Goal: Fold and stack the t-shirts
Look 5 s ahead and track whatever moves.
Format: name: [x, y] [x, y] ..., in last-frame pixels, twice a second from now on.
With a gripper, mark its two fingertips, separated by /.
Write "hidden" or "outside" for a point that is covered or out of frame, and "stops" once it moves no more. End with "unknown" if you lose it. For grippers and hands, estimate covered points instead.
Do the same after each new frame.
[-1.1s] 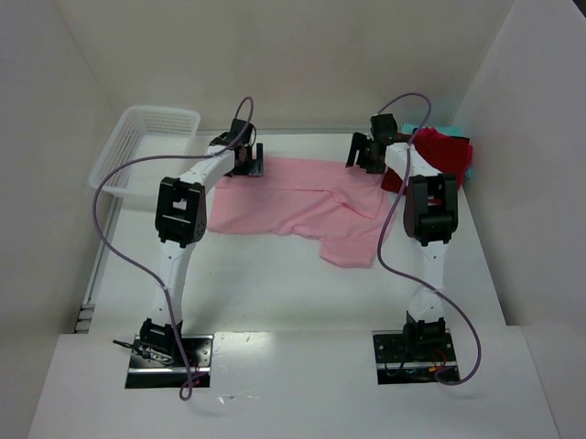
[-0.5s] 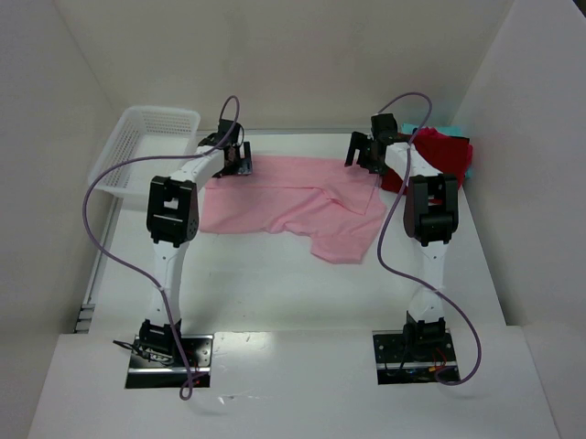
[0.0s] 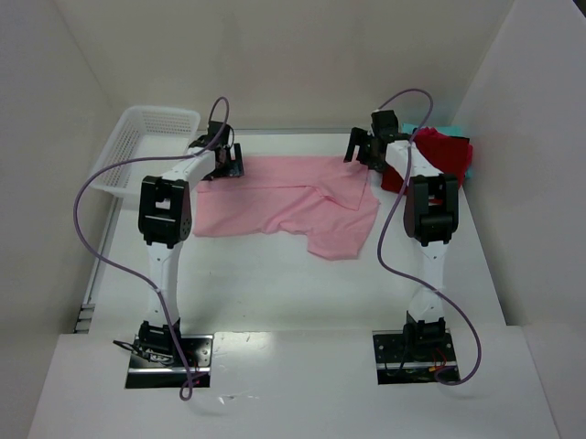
robot's left gripper: [212, 179]/[236, 176] [224, 168]/[252, 168] [239, 203]/[266, 205] [249, 208]/[275, 211] [229, 214]/[256, 215] [224, 222]/[251, 222] [223, 223]/[249, 222] [223, 223]/[249, 222] [216, 222]/[243, 219] [210, 233]/[237, 228] [211, 234]/[237, 229]
robot's right gripper: [345, 161]/[367, 167] [353, 150]/[379, 158] [351, 217]/[376, 230] [349, 229]/[370, 242] [351, 235]/[367, 246] [354, 237]/[357, 239] [364, 240]/[364, 240] [365, 234]/[378, 242] [351, 244]/[364, 251] [358, 252]/[358, 252] [368, 252]/[368, 252]

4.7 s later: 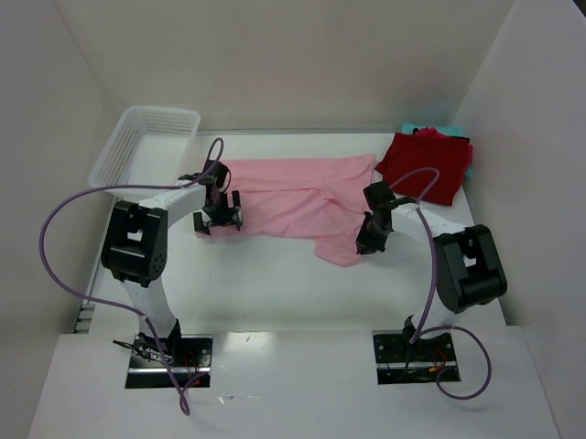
pink t-shirt: [293, 202] [296, 205] [299, 208] [299, 208] [299, 208] [299, 208] [299, 208] [301, 208] stops
robot's left gripper: [210, 233]/[237, 228] [210, 234]/[237, 229] [210, 234]/[237, 230] [202, 225]/[231, 219] [193, 238]/[220, 225] [191, 236]/[212, 218] [194, 237]/[212, 221] [198, 237]/[208, 228] [199, 247]/[208, 238] [205, 250]/[206, 250] [200, 246]/[200, 246]
robot's right gripper: [359, 253]/[359, 253] [370, 254]/[370, 254] [386, 245]/[392, 248] [364, 244]/[379, 252] [352, 241]/[375, 256] [353, 248]/[370, 259] [363, 257]/[363, 257] [372, 251]/[372, 251] stops

